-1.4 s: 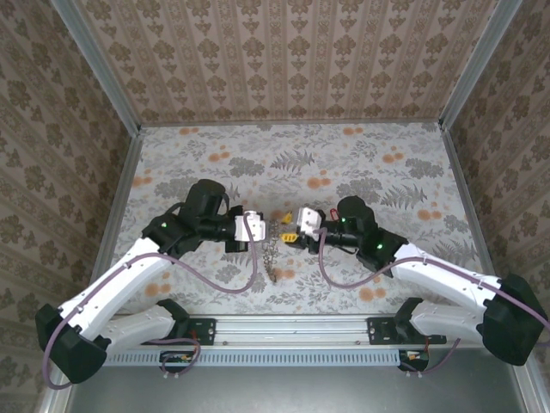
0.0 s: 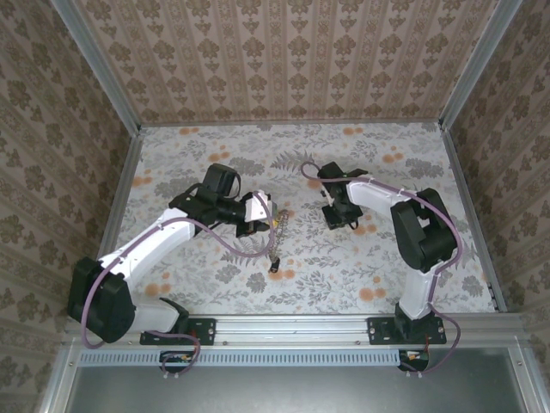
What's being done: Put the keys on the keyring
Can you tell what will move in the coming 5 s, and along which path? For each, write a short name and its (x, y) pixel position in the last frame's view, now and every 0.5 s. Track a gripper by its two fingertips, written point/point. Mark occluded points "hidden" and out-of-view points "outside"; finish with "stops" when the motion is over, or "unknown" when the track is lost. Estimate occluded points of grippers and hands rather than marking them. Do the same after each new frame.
large metal keyring disc: (278, 234) (278, 232) (278, 231) (278, 229) (280, 228) (282, 227) (283, 226) (284, 226) (287, 221) (290, 222) (293, 229)
key with red tag: hidden hidden hidden (312, 225) (300, 227) (288, 229) (288, 227) (289, 225) (289, 224) (293, 223) (297, 225)
key with black tag: (274, 265) (276, 265) (277, 264) (278, 264) (283, 259) (287, 253) (288, 253) (289, 254) (287, 243) (288, 246) (294, 253)
robot's left gripper: (277, 223)/(277, 223) (276, 225)/(276, 225) (276, 225)/(276, 226) (276, 217)/(276, 217) (282, 218)/(282, 219) (284, 218)/(284, 219) (284, 218)/(284, 218) (284, 214)/(284, 215) (288, 213)/(288, 213) (290, 213)/(290, 213) (292, 216)/(292, 216)
robot's right gripper: (335, 225)/(344, 222) (339, 223)/(340, 223) (336, 221)/(337, 221) (316, 223)/(316, 223) (299, 223)/(299, 223) (290, 223)/(290, 223) (290, 221)/(290, 221) (291, 217)/(291, 217) (292, 216)/(292, 216) (294, 217)/(295, 216) (306, 221)/(311, 209)

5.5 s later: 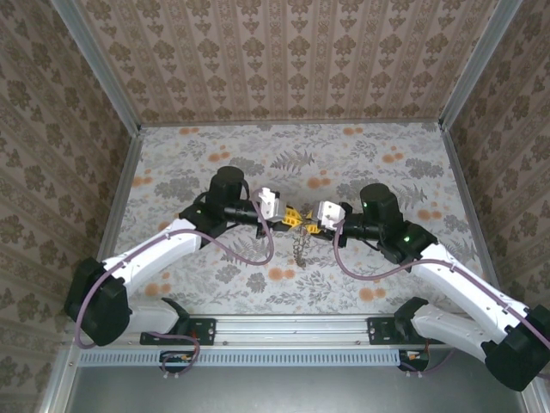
key with red tag: (303, 229) (307, 231) (310, 233) (311, 233) (311, 231) (313, 230) (314, 230) (313, 233) (311, 238) stops
key with black tag: (301, 262) (302, 261) (304, 261) (306, 263) (303, 261) (300, 256) (296, 250) (298, 253) (304, 262) stops
robot's left gripper: (301, 222)/(301, 222) (308, 221)/(308, 221) (310, 222)/(309, 228) (311, 227)/(311, 228) (310, 224)/(310, 224) (313, 219)/(313, 220) (317, 220)/(317, 220) (314, 223)/(314, 228) (309, 228)/(309, 234) (308, 230)/(308, 235) (307, 228)/(307, 229)
robot's right gripper: (306, 226)/(307, 219) (308, 223)/(308, 221) (311, 226)/(312, 226) (312, 232)/(313, 224) (314, 229)/(316, 223) (312, 226)/(313, 221) (314, 223)/(315, 222) (317, 230)/(317, 230) (312, 236)/(312, 236) (308, 234)/(308, 234) (306, 233)/(306, 232)

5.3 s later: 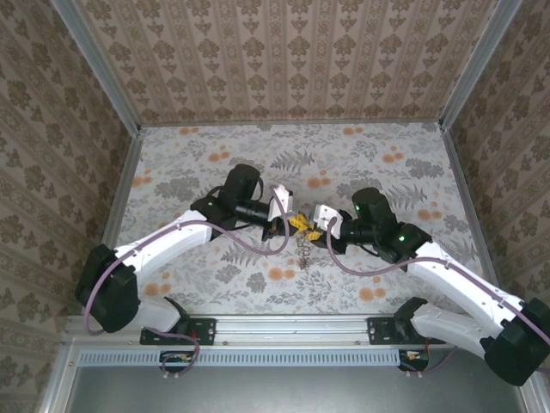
large metal keyring disc: (303, 239) (297, 235) (298, 237) (289, 235) (309, 231) (314, 239) (312, 237) (315, 238) (312, 239) (314, 237) (316, 237)
key with red tag: (308, 235) (301, 230) (304, 232) (308, 231) (315, 231) stops
key with black tag: (303, 264) (296, 260) (294, 262) (284, 257) (302, 255) (320, 262) (315, 262) stops
robot's left gripper: (306, 227)/(306, 228) (303, 223)/(303, 223) (306, 225)/(306, 225) (314, 220)/(314, 220) (318, 221)/(318, 222) (317, 223)/(317, 224) (317, 224)/(317, 224) (318, 224)/(318, 225) (319, 225)/(319, 226) (319, 226)/(319, 227) (316, 227)/(316, 230)
robot's right gripper: (307, 235)/(308, 229) (313, 236)/(315, 226) (305, 228)/(305, 227) (302, 228)/(302, 227) (318, 223)/(321, 217) (318, 225)/(321, 217) (321, 228)/(324, 220) (319, 227)/(321, 218) (319, 226)/(319, 225) stops

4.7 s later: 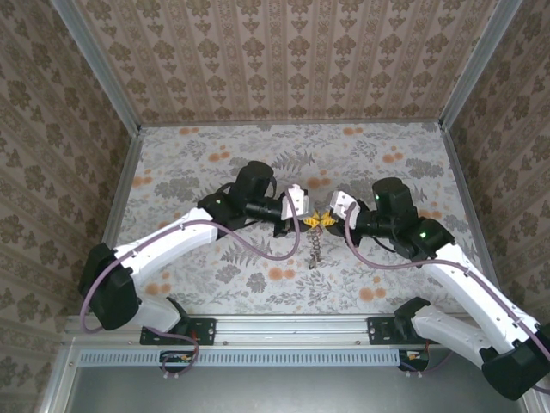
large metal keyring disc: (315, 236) (317, 238) (316, 240) (309, 243) (302, 242) (307, 241) (309, 242) (314, 246) (314, 248) (311, 248) (308, 244)
key with red tag: (319, 229) (319, 233) (319, 237) (317, 241) (313, 243) (312, 243) (314, 243) (319, 242) (318, 243) (314, 243) (309, 241)
key with black tag: (312, 263) (316, 264) (316, 266) (306, 268) (298, 267) (300, 267) (304, 269) (308, 272) (306, 275) (304, 272) (303, 268)
robot's left gripper: (318, 222)/(318, 224) (316, 228)/(316, 228) (316, 232)/(316, 232) (316, 230)/(316, 231) (314, 230)/(314, 230) (313, 224)/(313, 231) (314, 233)/(314, 233) (318, 234)/(317, 234) (319, 233)/(319, 233) (313, 234)/(313, 235) (312, 234)/(312, 234)
robot's right gripper: (322, 221)/(322, 220) (321, 226)/(321, 226) (322, 233)/(324, 225) (317, 237)/(318, 230) (314, 233)/(314, 233) (315, 234)/(315, 234) (314, 237)/(315, 233) (326, 240)/(328, 232) (318, 238)/(319, 231) (320, 247)/(321, 235) (308, 247)/(310, 232)

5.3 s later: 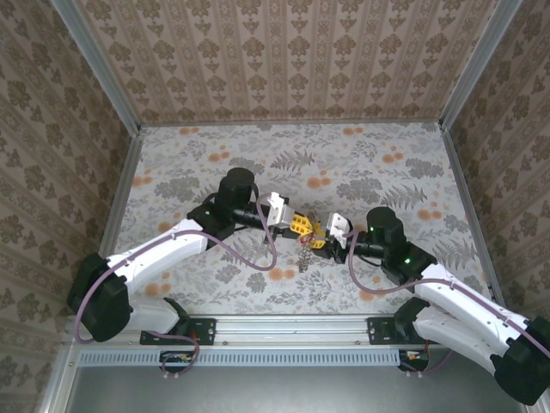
large metal keyring disc: (307, 241) (306, 239) (305, 237) (304, 238) (307, 238) (309, 237) (315, 229) (297, 214) (253, 206) (257, 221) (279, 231)
key with black tag: (302, 267) (299, 264) (297, 261) (297, 265) (305, 267) (306, 270) (317, 257) (298, 237) (245, 223) (236, 225) (247, 227)
robot's left gripper: (311, 231)/(311, 231) (310, 228)/(310, 228) (309, 225)/(309, 226) (308, 226)/(308, 226) (307, 226)/(307, 227) (308, 226)/(308, 227) (291, 198)/(293, 209) (200, 169)/(230, 183) (153, 199)/(185, 190) (161, 216)/(191, 205) (162, 212)/(192, 201)
robot's right gripper: (306, 241)/(308, 232) (304, 245)/(309, 230) (306, 233)/(310, 227) (313, 229)/(313, 228) (312, 225)/(312, 224) (316, 223)/(317, 222) (322, 202)/(322, 201) (310, 194)/(310, 193) (248, 183)/(248, 182) (276, 222)/(276, 222) (308, 237)/(308, 232)

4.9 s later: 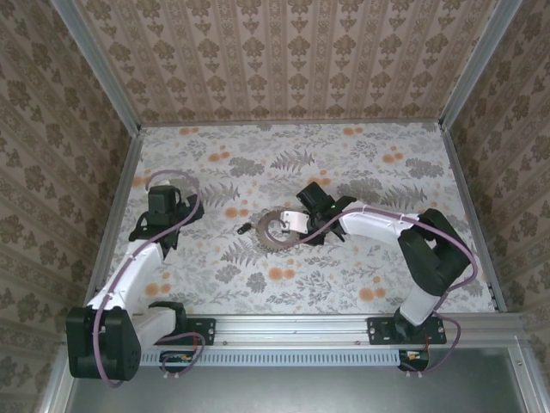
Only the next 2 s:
robot's left gripper: (163, 214)/(193, 202) (161, 203)/(193, 199) (165, 190)/(197, 190) (171, 201)/(202, 203) (165, 195)/(195, 195)
robot's right gripper: (303, 236)/(303, 232) (329, 246)/(330, 239) (344, 201)/(374, 181) (359, 206)/(390, 200) (366, 187)/(395, 186)

